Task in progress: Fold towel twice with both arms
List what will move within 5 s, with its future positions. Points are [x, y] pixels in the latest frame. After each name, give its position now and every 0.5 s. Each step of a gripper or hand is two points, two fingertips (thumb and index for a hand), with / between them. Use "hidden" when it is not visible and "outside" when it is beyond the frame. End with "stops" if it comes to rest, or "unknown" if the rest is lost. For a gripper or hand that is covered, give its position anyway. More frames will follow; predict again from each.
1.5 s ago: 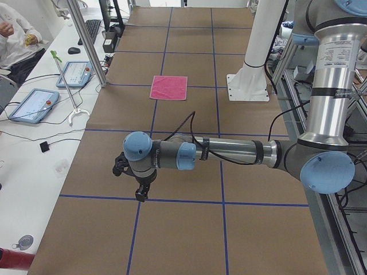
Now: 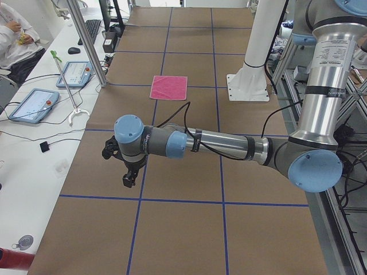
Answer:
hand on the left: [18, 25]/[21, 27] [25, 31]/[29, 35] [32, 38]/[37, 42] [36, 44]/[40, 48] [36, 50]/[39, 54] [36, 55]/[39, 59] stops
hand on the right: [24, 36]/[21, 41] [29, 37]/[29, 42] [34, 38]/[37, 43] [37, 41]/[40, 46] [39, 44]/[41, 49] [40, 48]/[42, 53] [40, 49]/[42, 54] [40, 49]/[42, 54] [39, 48]/[41, 53] [37, 46]/[40, 52] [36, 45]/[39, 51]
robot's left gripper: [133, 184]/[144, 165] [132, 176]/[142, 157] [132, 161]/[139, 143] [144, 142]/[147, 125] [157, 125]/[156, 109] [172, 109]/[168, 95] [182, 100]/[177, 88] [185, 100]/[180, 88] [186, 100]/[182, 89] [185, 99]/[182, 92] [185, 100]/[182, 94]
robot's right gripper: [182, 6]/[182, 1] [179, 6]/[178, 1] [176, 10]/[176, 6] [173, 19]/[174, 16] [172, 24]/[176, 22] [173, 31]/[178, 31] [173, 40]/[179, 39] [174, 42]/[180, 42] stops

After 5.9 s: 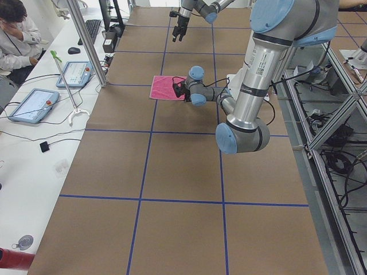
hand on the left: [35, 59]/[38, 62] [36, 58]/[39, 61] [37, 57]/[40, 60] [38, 56]/[41, 60] [38, 56]/[41, 60] [38, 56]/[41, 60] [38, 56]/[41, 59] [38, 56]/[41, 59] [37, 56]/[40, 59] [36, 57]/[39, 60] [26, 66]/[29, 71]
hand on the right: outside outside [38, 50]/[41, 55] [38, 50]/[41, 55] [38, 50]/[41, 55] [38, 50]/[41, 56] [38, 51]/[41, 56] [39, 51]/[41, 56] [39, 51]/[41, 56] [39, 50]/[41, 56] [26, 55]/[28, 61]
robot's right gripper: [174, 43]/[180, 42] [174, 43]/[180, 43] [174, 43]/[180, 43] [174, 43]/[180, 43] [175, 44]/[180, 43] [176, 46]/[182, 45] [179, 55]/[185, 54] [183, 65]/[190, 64] [184, 71]/[189, 70] [182, 74]/[188, 73] [182, 76]/[187, 75]

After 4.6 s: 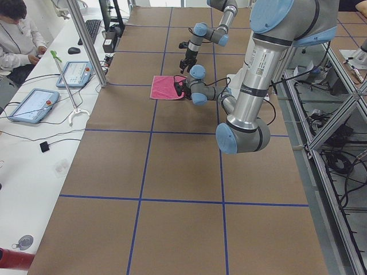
hand on the left: [36, 57]/[39, 61] [23, 70]/[26, 74] [11, 81]/[14, 87] [10, 81]/[14, 87] [10, 81]/[14, 87] [10, 81]/[14, 86] [10, 81]/[14, 86] [10, 81]/[14, 86] [10, 81]/[14, 86] [8, 76]/[12, 80] [7, 70]/[10, 74]
hand on the right: [40, 50]/[41, 56] [22, 56]/[24, 63] [5, 62]/[9, 69] [4, 63]/[9, 70] [4, 64]/[10, 70] [8, 66]/[13, 72] [11, 68]/[16, 73] [12, 69]/[17, 74] [13, 69]/[18, 75] [11, 66]/[17, 72] [10, 62]/[16, 68]

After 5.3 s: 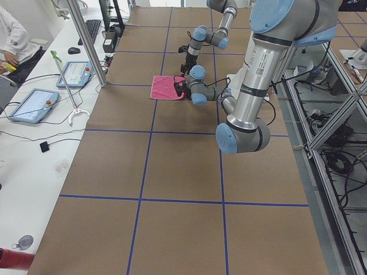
hand on the left: [6, 66]/[9, 70] [26, 42]/[30, 45] [28, 40]/[32, 44] [27, 42]/[32, 45] [27, 41]/[32, 44] [28, 40]/[32, 42] [28, 38]/[32, 40] [29, 39]/[33, 41] [30, 41]/[34, 44] stops
hand on the right: [9, 60]/[15, 66] [31, 41]/[29, 47] [32, 40]/[30, 46] [32, 40]/[30, 46] [32, 40]/[30, 46] [33, 40]/[29, 45] [33, 40]/[29, 45] [34, 40]/[31, 45] [35, 40]/[33, 46] [36, 40]/[38, 45] [37, 40]/[42, 45]

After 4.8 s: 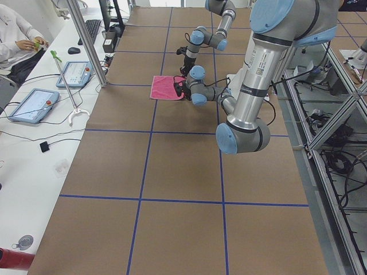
hand on the right: [37, 40]/[42, 44] [37, 40]/[41, 45] [38, 41]/[39, 47] [38, 41]/[37, 48] [37, 42]/[37, 48] [37, 42]/[37, 48] stops
robot's left gripper: [185, 96]/[185, 96] [185, 96]/[185, 96] [186, 91]/[186, 91] [186, 85]/[186, 85] [177, 85]/[177, 85] [169, 82]/[169, 82] [162, 83]/[162, 83] [160, 88]/[160, 88] [156, 90]/[156, 90] [150, 94]/[146, 87] [156, 94]/[152, 83]
robot's right gripper: [184, 78]/[185, 78] [185, 77]/[185, 77] [185, 74]/[185, 74] [185, 69]/[185, 69] [180, 66]/[180, 66] [175, 65]/[175, 65] [168, 65]/[169, 65] [163, 68]/[167, 67] [163, 68]/[166, 67] [162, 67]/[166, 66] [157, 60]/[164, 56]

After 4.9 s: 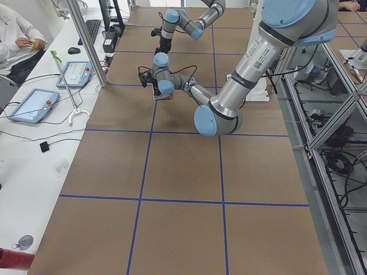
hand on the left: [30, 41]/[33, 44] [29, 40]/[32, 43] [29, 39]/[32, 42] [25, 35]/[28, 38] [13, 23]/[16, 26] [5, 15]/[8, 18] outside outside outside outside [28, 41]/[32, 43]
robot's left gripper: [155, 94]/[150, 83] [161, 97]/[158, 85] [168, 99]/[164, 87] [170, 98]/[165, 87] [169, 98]/[164, 90] [171, 99]/[165, 90] [171, 98]/[165, 90] stops
robot's right gripper: [158, 62]/[165, 58] [154, 49]/[159, 44] [153, 39]/[156, 33] stops

